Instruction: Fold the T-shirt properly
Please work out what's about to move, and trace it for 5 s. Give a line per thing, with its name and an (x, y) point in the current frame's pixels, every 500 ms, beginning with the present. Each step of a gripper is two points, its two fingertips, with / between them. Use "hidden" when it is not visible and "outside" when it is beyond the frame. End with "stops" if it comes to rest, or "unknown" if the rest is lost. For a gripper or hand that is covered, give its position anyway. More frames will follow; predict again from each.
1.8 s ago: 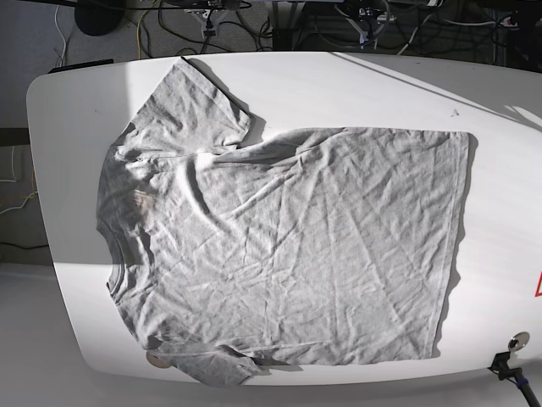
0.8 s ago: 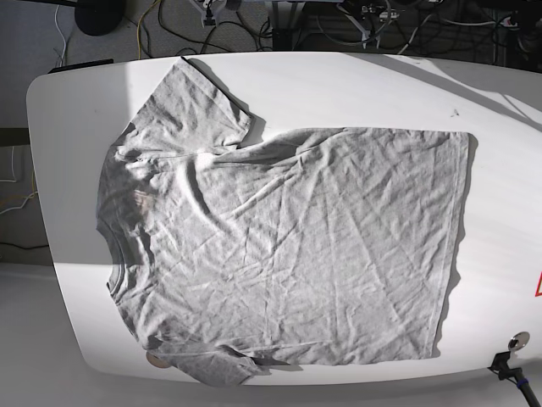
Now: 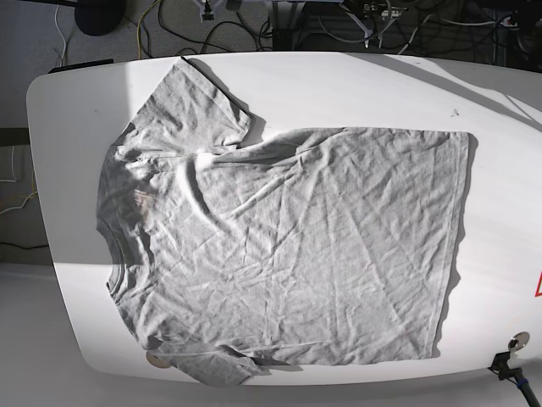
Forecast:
robot's left gripper: (366, 19)/(366, 19) (371, 14)/(370, 14) (371, 14)/(368, 13) (372, 4)/(369, 4) outside outside outside (420, 7)/(417, 6) (433, 46)/(429, 45) (444, 102)/(433, 100) (466, 128)/(435, 128)
robot's right gripper: outside outside (215, 7)/(214, 7) outside outside outside outside (192, 2)/(191, 2) (181, 36)/(180, 36) (193, 79)/(170, 74) (176, 96)/(164, 85)

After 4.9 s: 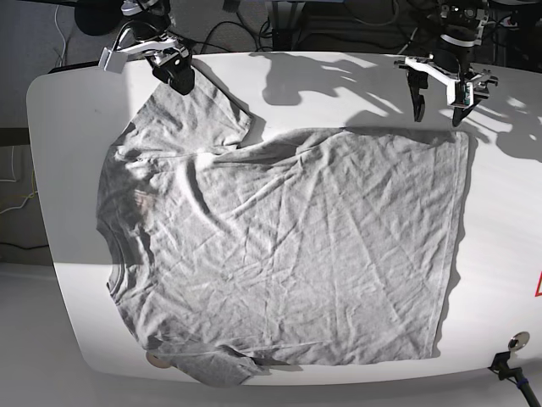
robot's left gripper: (456, 126)/(424, 123) (491, 141)/(464, 144) (493, 142)/(466, 145) (493, 141)/(466, 144) (496, 143)/(469, 146) (494, 137)/(468, 141) (493, 140)/(470, 147) (478, 144)/(456, 149) (464, 151)/(441, 155) (452, 153)/(452, 153) (454, 132)/(453, 132)
robot's right gripper: (183, 96)/(169, 85) (173, 90)/(162, 77) (179, 80)/(168, 66) (180, 83)/(170, 68) (190, 88)/(180, 74) (186, 87)/(186, 86) (190, 91)/(189, 90) (189, 90)/(189, 89) (189, 90)/(189, 90) (190, 90)/(189, 90) (189, 77)/(188, 77)

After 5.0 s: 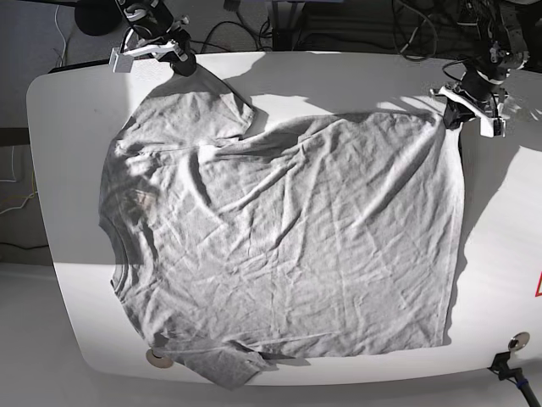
grey T-shirt: (278, 230) (279, 223) (279, 223) (280, 233) (282, 244) (284, 249) stops
robot's left gripper: (454, 132)/(453, 132) (447, 111)/(446, 111) (453, 166)/(452, 166) (483, 175)/(482, 175) (476, 189)/(475, 190) (476, 211)/(475, 211) (480, 218)/(477, 219) (499, 237)/(496, 238) (498, 225)/(494, 224) (484, 204)/(481, 203) (483, 200)/(480, 199)
robot's right gripper: (189, 77)/(188, 77) (190, 62)/(190, 62) (171, 130)/(171, 130) (176, 181)/(176, 181) (172, 224)/(171, 224) (172, 250)/(171, 249) (167, 252)/(167, 251) (167, 258)/(164, 249) (156, 228)/(129, 221) (140, 190)/(109, 191) (131, 184)/(101, 182)

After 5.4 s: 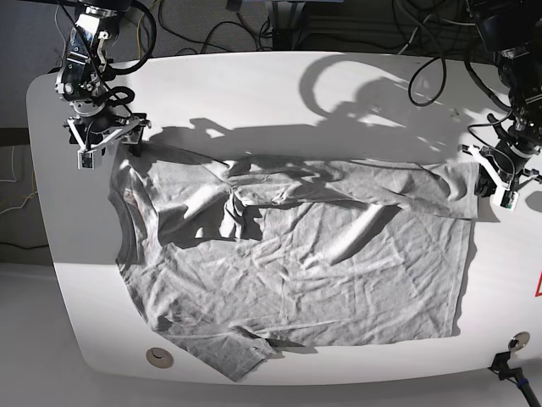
grey T-shirt: (284, 251) (283, 251) (283, 251) (283, 251) (282, 227) (287, 182) (293, 153) (294, 155) stops
robot's left gripper: (483, 200)/(480, 199) (484, 193)/(479, 192) (488, 189)/(469, 184) (468, 189)/(466, 188) (468, 159)/(466, 158) (480, 99)/(479, 98) (494, 81)/(492, 80) (498, 87)/(491, 84) (516, 109)/(502, 104) (519, 125)/(504, 119) (519, 126)/(505, 121)
robot's right gripper: (136, 161)/(105, 158) (123, 159)/(121, 159) (123, 161)/(121, 161) (123, 161)/(121, 161) (127, 129)/(125, 129) (127, 71)/(125, 71) (130, 55)/(128, 55) (133, 59)/(124, 59) (143, 67)/(110, 69) (141, 100)/(108, 100) (136, 117)/(105, 115)

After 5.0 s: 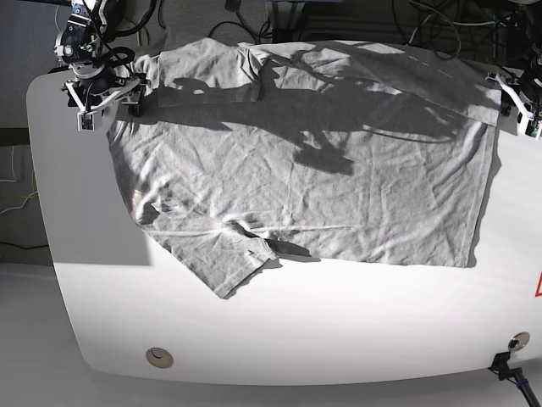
robot's left gripper: (519, 126)/(505, 121) (520, 129)/(505, 124) (521, 138)/(506, 133) (514, 154)/(494, 147) (489, 161)/(469, 154) (488, 170)/(468, 164) (493, 176)/(473, 170) (505, 182)/(485, 176) (507, 221)/(486, 216) (486, 242)/(467, 239) (480, 247)/(461, 244)
robot's right gripper: (136, 117)/(105, 115) (122, 139)/(121, 139) (122, 154)/(121, 153) (122, 154)/(121, 153) (122, 154)/(121, 153) (123, 161)/(122, 161) (120, 169)/(119, 169) (126, 173)/(104, 168) (124, 224)/(102, 219) (138, 261)/(117, 257) (151, 261)/(130, 257)

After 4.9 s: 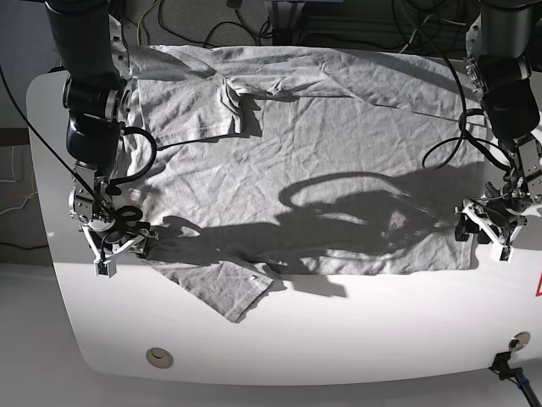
grey T-shirt: (293, 165) (294, 165) (294, 165) (294, 165) (294, 165) (294, 165) (295, 159) (296, 147) (296, 136) (299, 131) (302, 125)
robot's left gripper: (480, 247)/(461, 244) (490, 238)/(471, 235) (486, 233)/(468, 232) (475, 241)/(457, 242) (462, 245)/(451, 244) (459, 249)/(458, 249) (469, 242)/(468, 242) (490, 248)/(489, 248) (483, 212)/(482, 212) (486, 184)/(485, 183) (501, 180)/(484, 175)
robot's right gripper: (143, 259)/(122, 255) (151, 259)/(148, 258) (150, 257)/(149, 257) (149, 252)/(148, 252) (149, 252)/(148, 252) (147, 254)/(146, 254) (138, 254)/(137, 254) (130, 234)/(129, 234) (130, 207)/(128, 207) (137, 170)/(136, 170) (144, 152)/(129, 155)

